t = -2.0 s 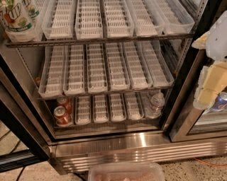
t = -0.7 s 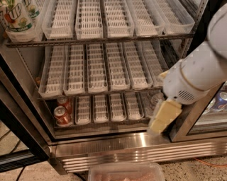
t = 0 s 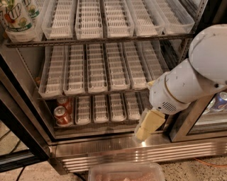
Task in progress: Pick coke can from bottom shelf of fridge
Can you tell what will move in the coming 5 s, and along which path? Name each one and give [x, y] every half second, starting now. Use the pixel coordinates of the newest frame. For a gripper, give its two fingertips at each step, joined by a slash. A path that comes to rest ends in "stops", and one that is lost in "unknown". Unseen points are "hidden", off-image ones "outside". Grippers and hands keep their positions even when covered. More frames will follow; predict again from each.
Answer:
robot gripper with yellow fingers: [137, 140]/[147, 84] [122, 148]/[139, 95] [107, 152]/[129, 104] [96, 150]/[121, 107] [90, 146]/[117, 107] [86, 147]/[114, 108] [75, 148]/[106, 112] [64, 148]/[96, 116] [56, 148]/[89, 119] [50, 148]/[87, 119] [49, 147]/[87, 119]

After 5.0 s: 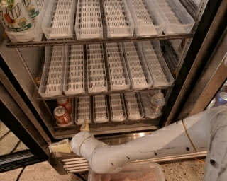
robot gripper with yellow fingers: [49, 147]/[87, 119] [50, 142]/[90, 120] [50, 136]/[92, 121] [49, 133]/[92, 120] [49, 133]/[92, 121] [49, 132]/[91, 120] [48, 134]/[89, 119] [47, 131]/[83, 118] [48, 127]/[77, 115] [53, 122]/[73, 114] [55, 120]/[72, 113]

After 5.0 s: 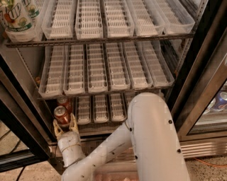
red coke can: [62, 116] [62, 116] [62, 116] [62, 116] [62, 116] [62, 116] [63, 116] [63, 116] [63, 116] [62, 114] [61, 112]
robot gripper with yellow fingers: [55, 120]/[72, 113] [54, 120]/[72, 114] [54, 119]/[72, 113] [53, 118]/[72, 112] [53, 117]/[71, 111] [53, 117]/[72, 110] [54, 116]/[72, 110] [55, 116]/[71, 111] [54, 116]/[71, 111] [53, 115]/[70, 110] [51, 112]/[69, 107]

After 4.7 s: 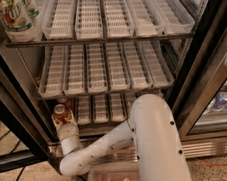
red coke can: [62, 114] [61, 110] [64, 110] [71, 112] [75, 116] [77, 117] [81, 120] [84, 123] [85, 124] [94, 117] [102, 109]
red coke can: [65, 105] [65, 106] [64, 108] [63, 113] [62, 116] stops
robot gripper with yellow fingers: [53, 115]/[70, 110] [51, 111]/[69, 106] [54, 111]/[73, 106] [61, 115]/[79, 108] [65, 119]/[83, 112] [67, 119]/[86, 114] [70, 123]/[90, 118] [74, 126]/[94, 121] [76, 126]/[96, 121] [84, 118]/[104, 114] [92, 110]/[111, 106]

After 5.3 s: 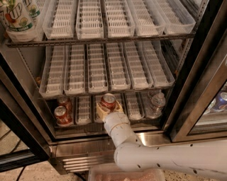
red coke can: [108, 104] [108, 107] [107, 110] [107, 111] [107, 112] [110, 110] [107, 111] [105, 115] [104, 118] [106, 123] [107, 126]
robot gripper with yellow fingers: [98, 105]/[117, 101] [98, 107]/[117, 105] [98, 110]/[117, 108] [98, 111]/[117, 109] [98, 111]/[117, 110] [101, 108]/[118, 106] [99, 107]/[114, 107] [97, 112]/[109, 112] [96, 115]/[107, 115] [97, 120]/[107, 119] [99, 123]/[108, 120]

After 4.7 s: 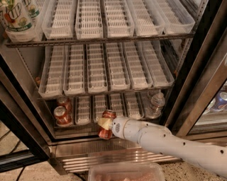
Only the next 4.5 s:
red coke can: [107, 124] [108, 126] [105, 128] [102, 130] [100, 132] [99, 132] [100, 132] [101, 133] stops
robot gripper with yellow fingers: [98, 122]/[108, 119] [99, 124]/[108, 120] [96, 126]/[104, 122] [92, 129]/[99, 124] [89, 131]/[96, 126] [89, 131]/[96, 126] [90, 133]/[96, 127] [91, 136]/[97, 128] [92, 138]/[98, 129] [93, 140]/[99, 130]

